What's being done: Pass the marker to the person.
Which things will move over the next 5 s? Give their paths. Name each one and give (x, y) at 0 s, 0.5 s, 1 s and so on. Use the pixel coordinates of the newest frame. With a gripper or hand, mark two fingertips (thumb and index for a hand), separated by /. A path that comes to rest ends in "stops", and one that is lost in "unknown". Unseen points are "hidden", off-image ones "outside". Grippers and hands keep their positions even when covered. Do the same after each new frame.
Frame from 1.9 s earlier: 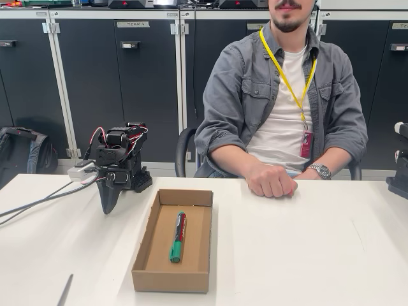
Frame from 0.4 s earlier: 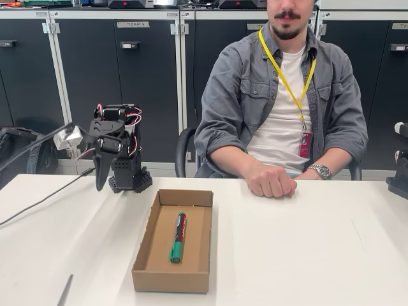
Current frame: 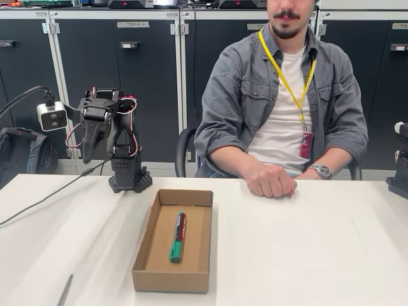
gripper: (87, 157)/(87, 157) (144, 155)/(144, 155) (188, 197)/(188, 197) (201, 208)/(201, 208) (196, 220)/(196, 220) (198, 232)/(198, 232) (201, 222)/(205, 222) (190, 209)/(198, 209) (177, 217)/(190, 218) (172, 232)/(188, 233) (167, 244)/(185, 246)

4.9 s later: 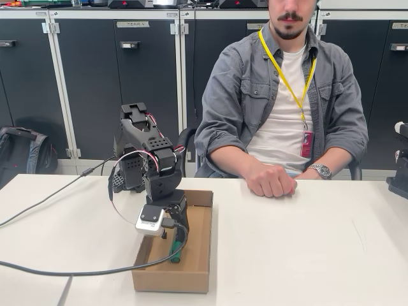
green-capped marker: (178, 237) (175, 237) (173, 233) (176, 206) (168, 168) (174, 145) (180, 123) (192, 99) (230, 112) (260, 120) (280, 130)
person's hand: (296, 185)/(288, 193) (296, 185)/(288, 193) (296, 185)/(288, 193) (296, 185)/(288, 192) (292, 180)/(287, 188) (269, 162)/(278, 175) (247, 143)/(270, 161) (229, 129)/(263, 151) (229, 131)/(263, 154) (232, 139)/(264, 160) (236, 146)/(267, 166)
gripper: (168, 241)/(185, 243) (168, 248)/(180, 249) (170, 247)/(176, 247) (171, 207)/(176, 208) (160, 177)/(165, 176) (146, 151)/(150, 148) (145, 131)/(148, 126) (191, 104)/(190, 96) (230, 121)/(229, 116) (261, 134)/(261, 131) (285, 132)/(287, 127)

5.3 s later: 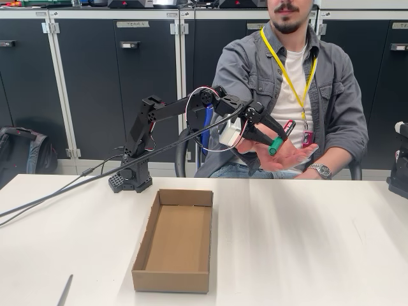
green-capped marker: (282, 138) (280, 140) (282, 143) (287, 152) (292, 162) (263, 177) (256, 184) stops
person's hand: (238, 150)/(272, 168) (238, 151)/(270, 168) (238, 151)/(270, 167) (251, 156)/(277, 172) (291, 166)/(296, 179) (292, 178)/(278, 189) (285, 185)/(272, 194) stops
gripper: (283, 142)/(286, 137) (281, 143)/(284, 139) (279, 145)/(290, 131) (277, 143)/(293, 124) (275, 141)/(290, 122) (275, 142)/(290, 123) (273, 146)/(289, 129) (273, 146)/(289, 129) (273, 147)/(289, 130) (262, 149)/(278, 134) (259, 150)/(276, 135)

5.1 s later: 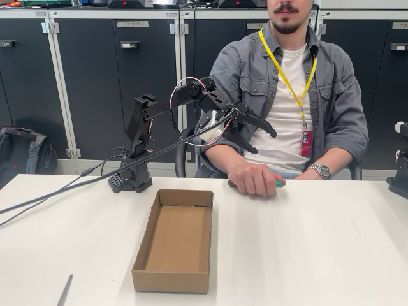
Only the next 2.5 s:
gripper: (259, 150)/(276, 135) (259, 149)/(275, 133) (258, 150)/(275, 134) (256, 151)/(274, 135) (250, 148)/(267, 132) (248, 148)/(265, 132)

